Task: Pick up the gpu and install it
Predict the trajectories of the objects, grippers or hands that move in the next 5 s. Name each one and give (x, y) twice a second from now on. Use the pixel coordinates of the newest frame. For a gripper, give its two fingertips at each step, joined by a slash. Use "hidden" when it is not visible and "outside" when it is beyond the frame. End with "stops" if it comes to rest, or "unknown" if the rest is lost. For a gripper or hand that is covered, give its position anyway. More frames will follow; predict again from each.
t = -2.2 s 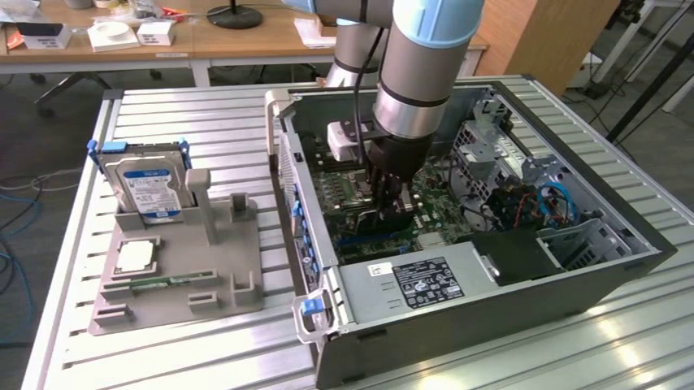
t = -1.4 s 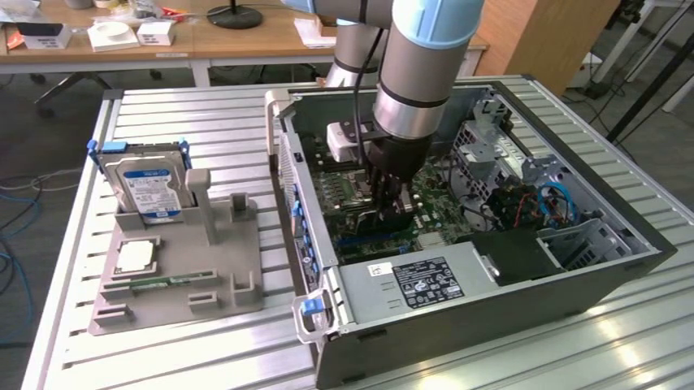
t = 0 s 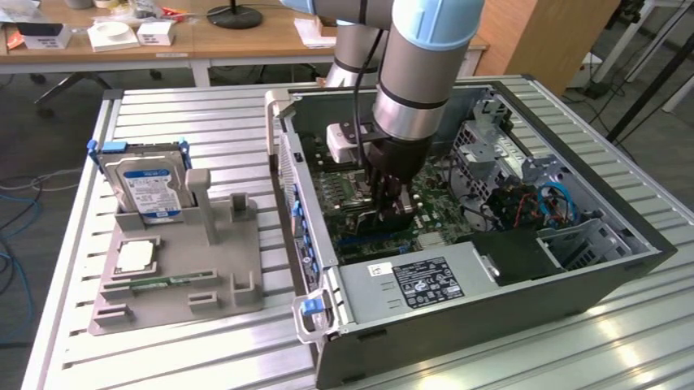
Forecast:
gripper: (374, 217)/(378, 226) (374, 218)/(378, 226) (374, 218)/(378, 226) (374, 218)/(378, 226) (374, 218)/(378, 226) (373, 214)/(380, 230) (373, 213)/(380, 228) (376, 202)/(383, 217) (378, 195)/(385, 211) (379, 189)/(387, 205) (380, 186)/(388, 202)

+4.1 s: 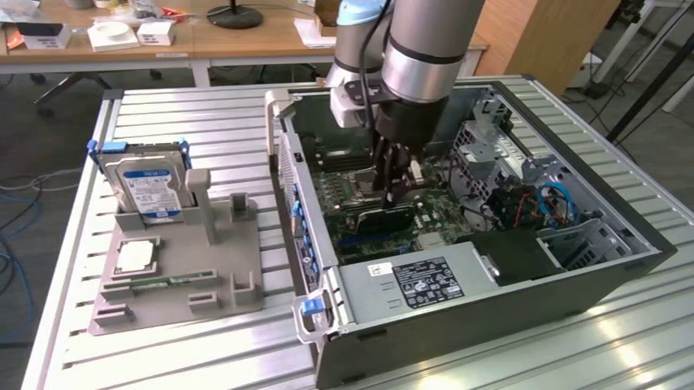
gripper: (378, 193)/(386, 209) (379, 188)/(387, 204) (380, 185)/(388, 201) (381, 183)/(389, 199) (381, 181)/(389, 197) (382, 178)/(390, 195) (383, 175)/(391, 191) stops

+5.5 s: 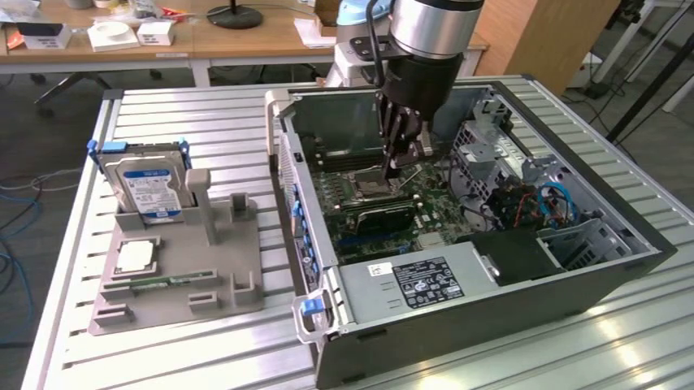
gripper: (387, 176)/(389, 180) (388, 178)/(388, 178) (387, 180)/(387, 180) (386, 185)/(386, 185) (385, 189)/(385, 189) (384, 193)/(384, 193) (383, 191)/(383, 191) (381, 189)/(382, 189) (381, 190)/(381, 190) (380, 192)/(380, 192) (379, 196)/(379, 196)

